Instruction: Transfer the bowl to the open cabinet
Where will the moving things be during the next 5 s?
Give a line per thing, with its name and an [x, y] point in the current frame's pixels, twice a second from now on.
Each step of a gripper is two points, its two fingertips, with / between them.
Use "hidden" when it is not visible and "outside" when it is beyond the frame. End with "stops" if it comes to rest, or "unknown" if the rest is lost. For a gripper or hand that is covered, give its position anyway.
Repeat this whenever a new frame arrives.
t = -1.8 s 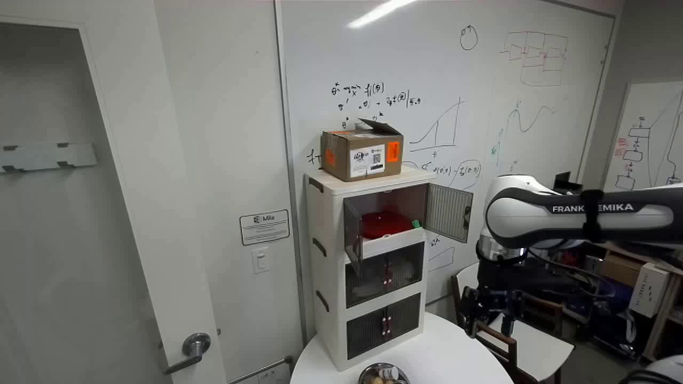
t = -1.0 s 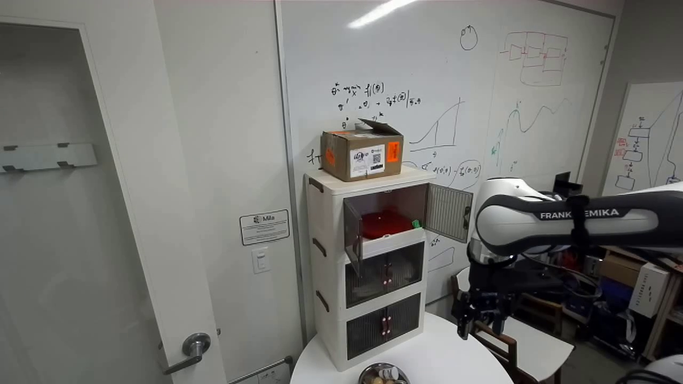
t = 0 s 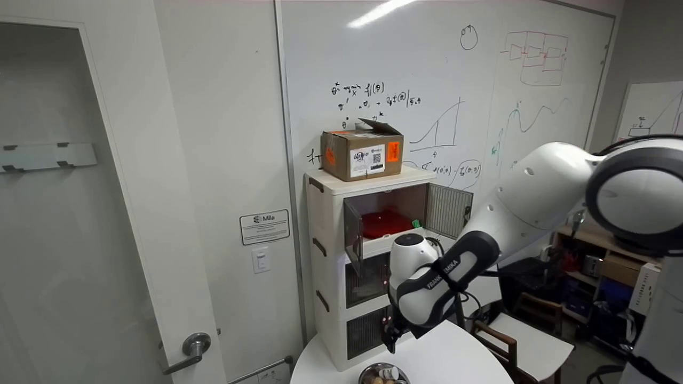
gripper: [414, 335]/[392, 350] [408, 341]/[386, 355] [416, 351]/[394, 366] outside outside outside outside outside outside outside [388, 376]/[384, 382]

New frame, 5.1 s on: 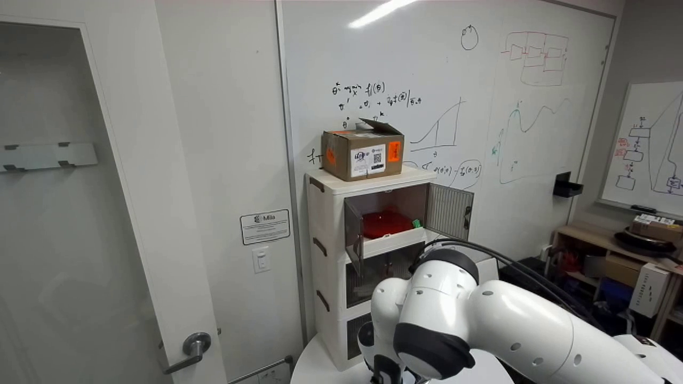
metal bowl with eggs: hidden [408, 330] [409, 294] hidden hidden hidden hidden [401, 233] [397, 229] hidden hidden
gripper: [389, 373]/[386, 379] [395, 351]/[391, 357] [399, 296]/[395, 301] [390, 258]/[388, 263] [384, 252]/[381, 257] [384, 257]/[381, 262] [396, 250]/[392, 254] [395, 238]/[392, 242] [393, 231]/[390, 235] [387, 227]/[385, 232] [385, 227]/[383, 232]

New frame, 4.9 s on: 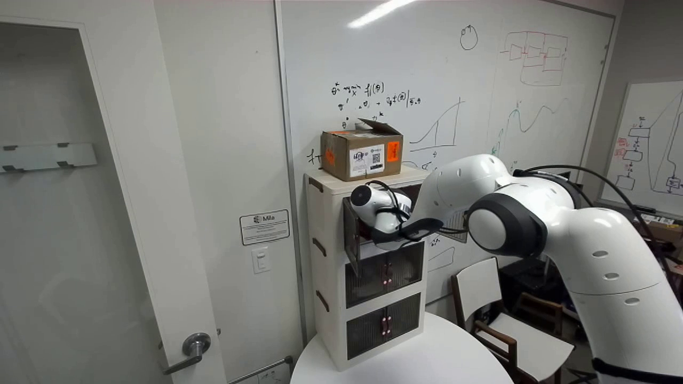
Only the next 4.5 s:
gripper: [386, 227]/[384, 232] [380, 227]/[378, 232] [378, 222]/[375, 227] [382, 218]/[373, 231] [383, 215]/[372, 230] [386, 220]/[371, 234] [399, 224]/[381, 234] [404, 192]/[384, 199] [407, 218]/[387, 226] [432, 253]/[409, 260]

